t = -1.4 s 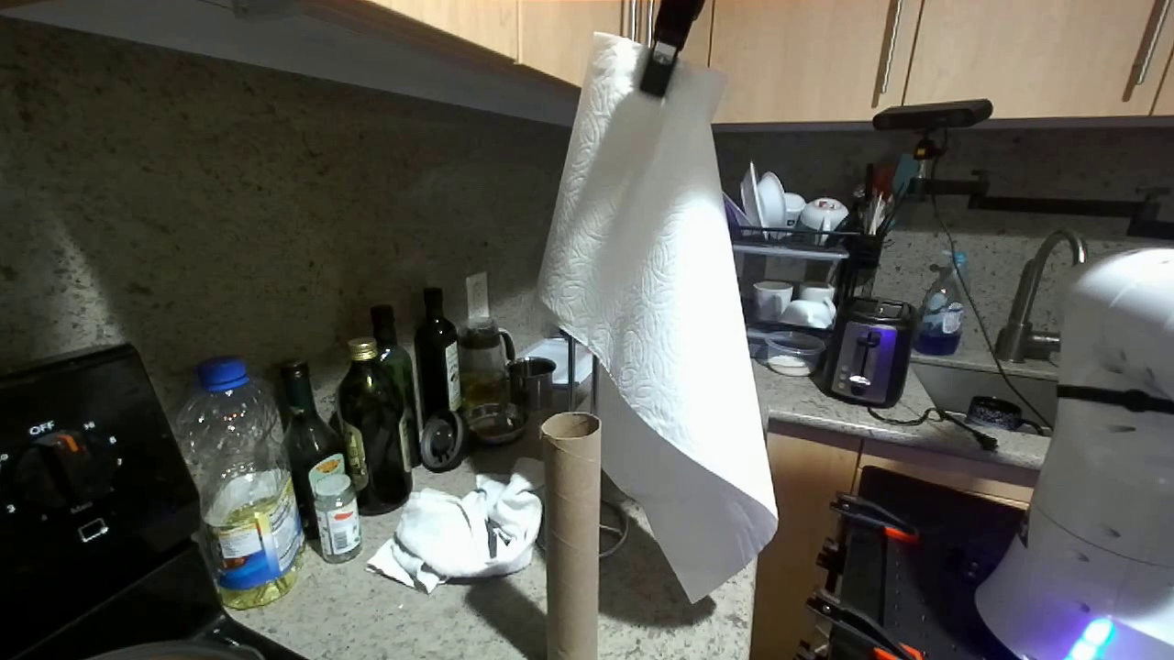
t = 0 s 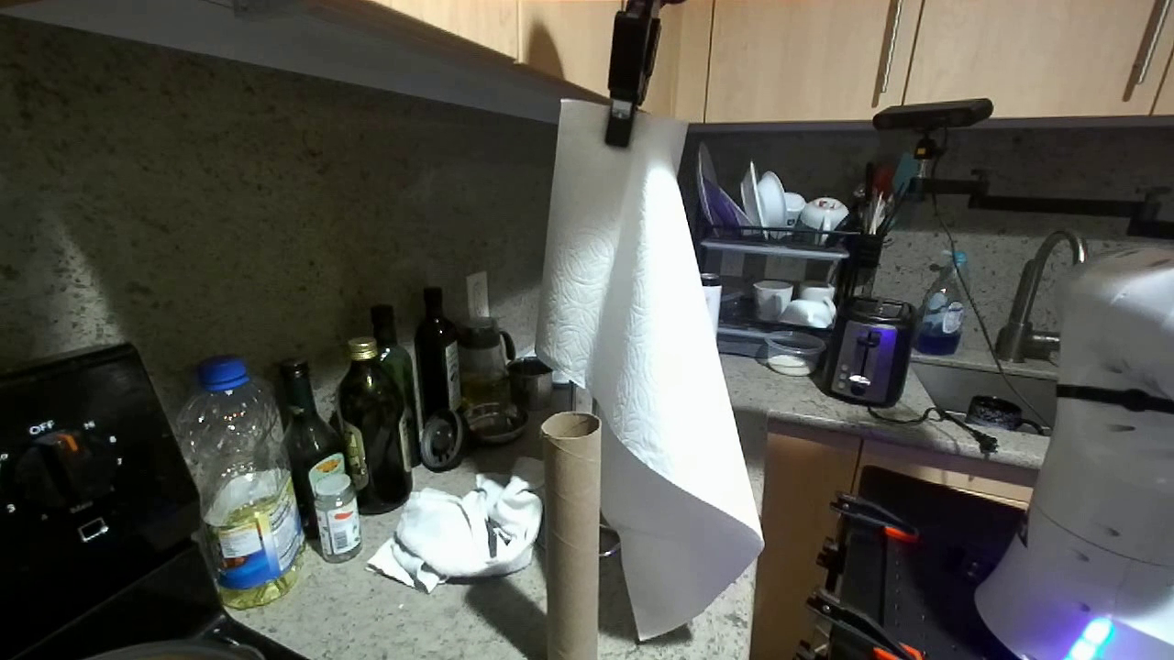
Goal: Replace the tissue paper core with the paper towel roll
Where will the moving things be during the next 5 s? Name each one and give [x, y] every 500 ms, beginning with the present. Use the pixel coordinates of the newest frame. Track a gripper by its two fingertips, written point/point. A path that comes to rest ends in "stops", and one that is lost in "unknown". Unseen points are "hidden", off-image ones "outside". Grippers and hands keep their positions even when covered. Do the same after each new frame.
white paper towel roll: [609, 249] [606, 273] [603, 297] [600, 319] [598, 345] [596, 369] [596, 392] [597, 432] [598, 447] stops
gripper: [616, 143]/[613, 144] [608, 166]/[604, 167] [600, 194]/[596, 195] [597, 218]/[593, 220] [589, 247]/[587, 249] [587, 275]/[584, 277] [588, 299]/[585, 302] [584, 309]/[581, 313] [583, 291]/[578, 298] [582, 243]/[578, 247] [602, 193]/[598, 195]

